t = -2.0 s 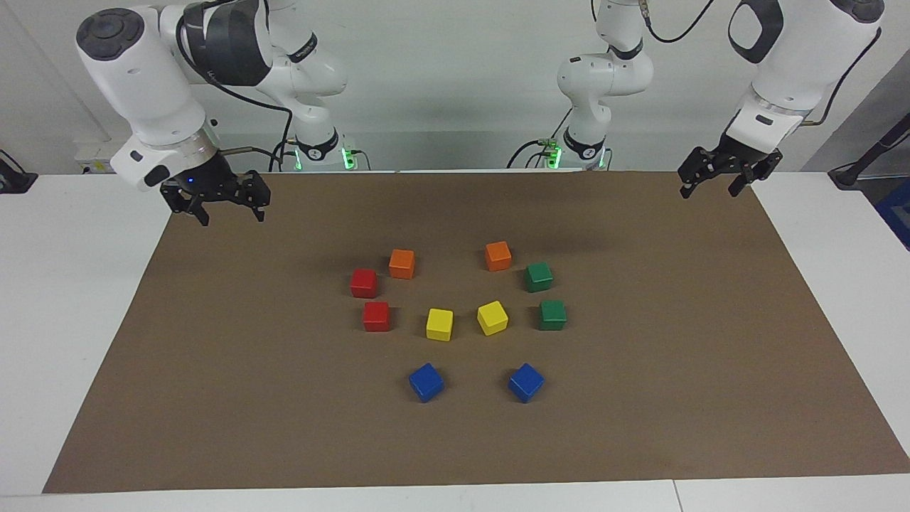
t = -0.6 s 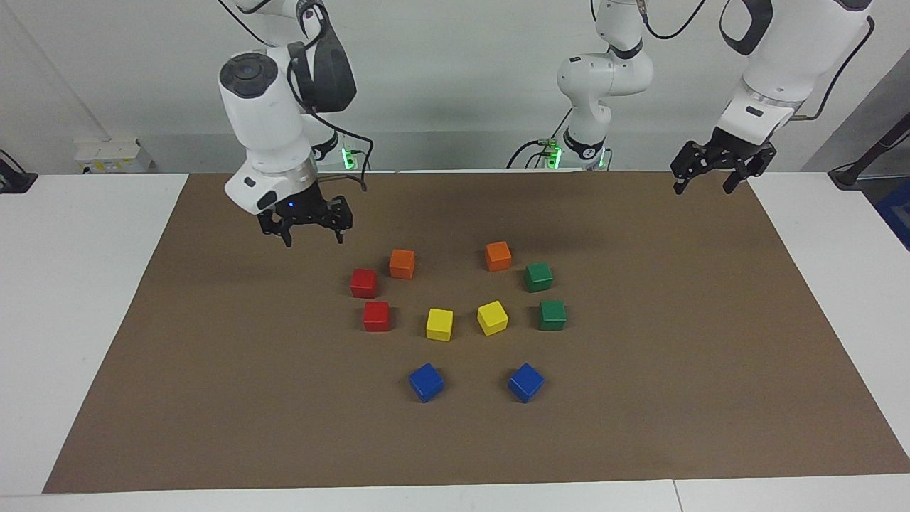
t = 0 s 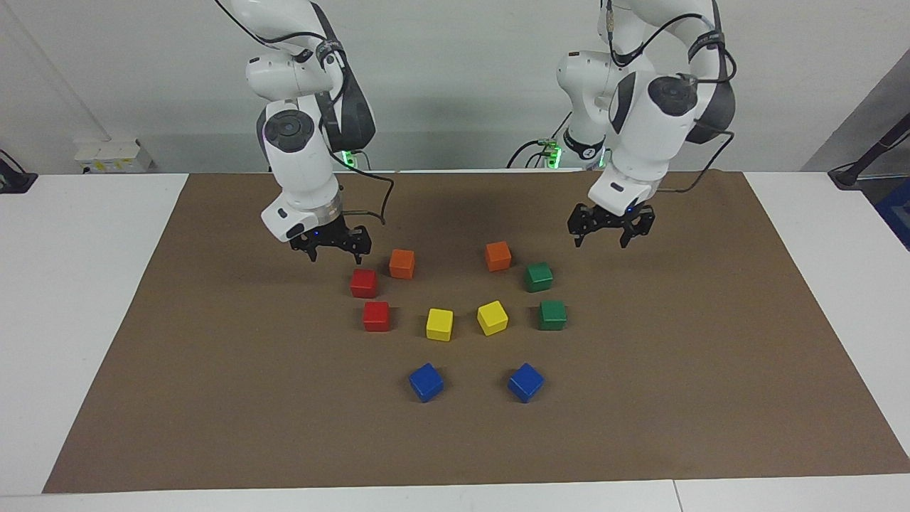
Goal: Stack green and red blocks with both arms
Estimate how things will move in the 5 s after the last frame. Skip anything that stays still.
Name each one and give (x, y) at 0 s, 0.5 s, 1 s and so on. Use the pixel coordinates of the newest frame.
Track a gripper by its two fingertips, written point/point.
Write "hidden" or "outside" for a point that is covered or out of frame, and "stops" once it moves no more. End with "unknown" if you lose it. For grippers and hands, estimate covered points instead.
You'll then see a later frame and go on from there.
red block: (364, 283) (364, 283) (364, 283) (364, 283) (364, 283) (361, 284) (336, 290) (265, 306) (255, 314) stops
green block: (539, 277) (539, 277) (539, 277) (539, 277) (539, 277) (538, 277) (552, 271) (607, 251) (684, 241) (699, 252) (692, 267)
robot's left gripper: (569, 253)/(610, 252) (549, 270)/(586, 266) (537, 271)/(574, 266) (527, 275)/(562, 270) (517, 279)/(552, 273) (522, 280)/(547, 275) (526, 280)/(545, 277) (576, 256)/(597, 252) (680, 237)/(701, 235) (683, 257)/(704, 255) (680, 272)/(699, 270)
robot's right gripper: (316, 259)/(357, 262) (326, 269)/(366, 273) (335, 280)/(374, 283) (339, 282)/(377, 285) (346, 285)/(384, 287) (355, 289)/(380, 291) (315, 295)/(338, 295) (244, 310)/(269, 308) (247, 321)/(270, 317) stops

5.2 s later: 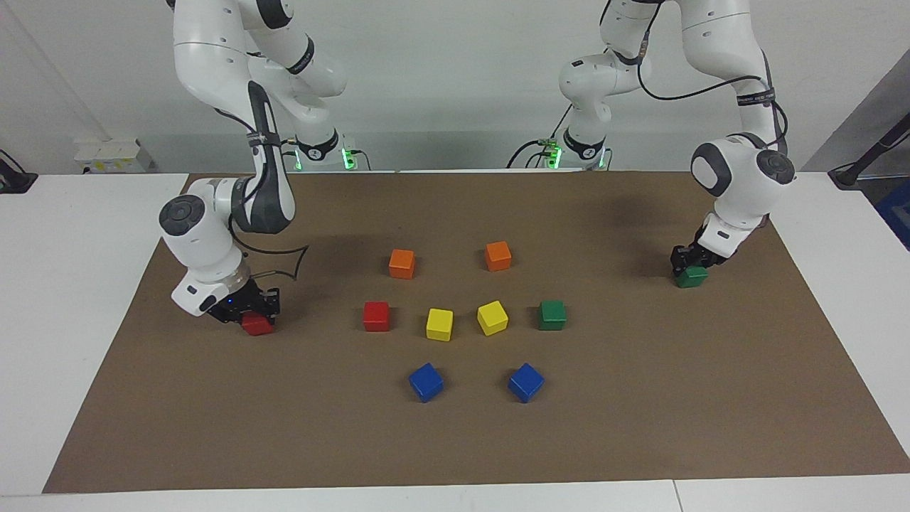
red block: (377, 316) (377, 316) (377, 316) (377, 316) (377, 316) (377, 316) (377, 316) (377, 316) (377, 316) (359, 307) (300, 296)
green block: (552, 314) (552, 314) (552, 314) (552, 314) (552, 314) (552, 314) (552, 314) (552, 314) (555, 315) (564, 312) (610, 288)
robot's left gripper: (679, 274)/(698, 272) (677, 272)/(704, 271) (700, 261)/(740, 262) (634, 262)/(679, 265) (585, 280)/(627, 286) (555, 301)/(596, 309) (545, 315)/(584, 322) (541, 317)/(580, 324) (538, 317)/(575, 323) (545, 319)/(567, 323) (591, 291)/(616, 293)
robot's right gripper: (247, 327)/(270, 323) (248, 327)/(272, 323) (237, 326)/(278, 320) (218, 302)/(264, 295) (286, 295)/(332, 287) (338, 304)/(381, 304) (348, 317)/(389, 319) (355, 319)/(395, 320) (356, 318)/(394, 320) (358, 315)/(381, 315) (277, 291)/(304, 288)

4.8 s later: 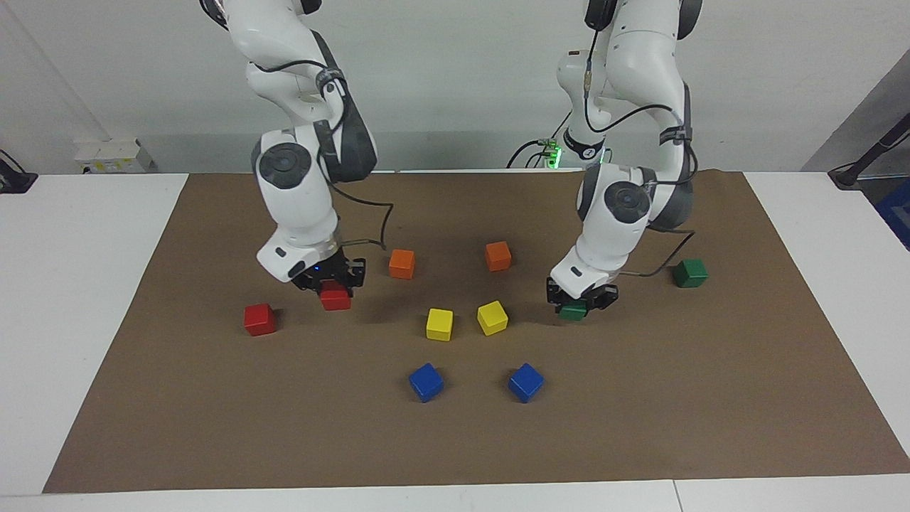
red block: (334, 294) (246, 298) (246, 303) stops
green block: (573, 306) (669, 259) (692, 256) (715, 252) (715, 257) (709, 264) stops
robot's left gripper: (558, 311)/(581, 314) (657, 260)/(682, 261) (686, 258)/(708, 258) (705, 257)/(727, 256) (698, 269)/(720, 268) (697, 271)/(718, 271) (696, 271)/(718, 271) (682, 269)/(718, 269) (698, 264)/(737, 265) (727, 241)/(770, 241) (705, 220)/(749, 222)
robot's right gripper: (324, 296)/(350, 295) (234, 300)/(261, 295) (236, 309)/(262, 303) stops

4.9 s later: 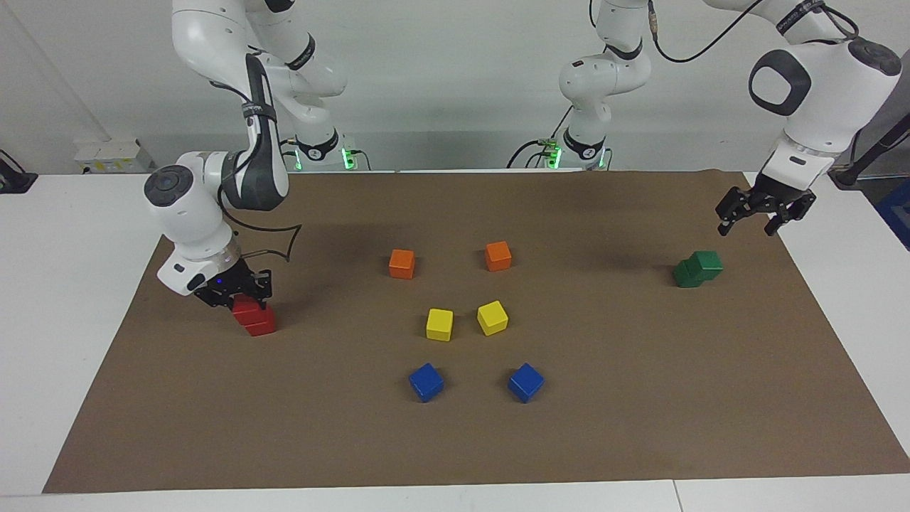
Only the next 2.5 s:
robot's left gripper: (713, 220)/(757, 221) (694, 216)/(737, 217) (690, 207)/(733, 204) (695, 199)/(739, 197) stops
robot's right gripper: (237, 312)/(262, 307) (237, 312)/(262, 307) (226, 311)/(269, 303) (223, 309)/(267, 302) (203, 270)/(253, 262) (200, 219)/(251, 212)

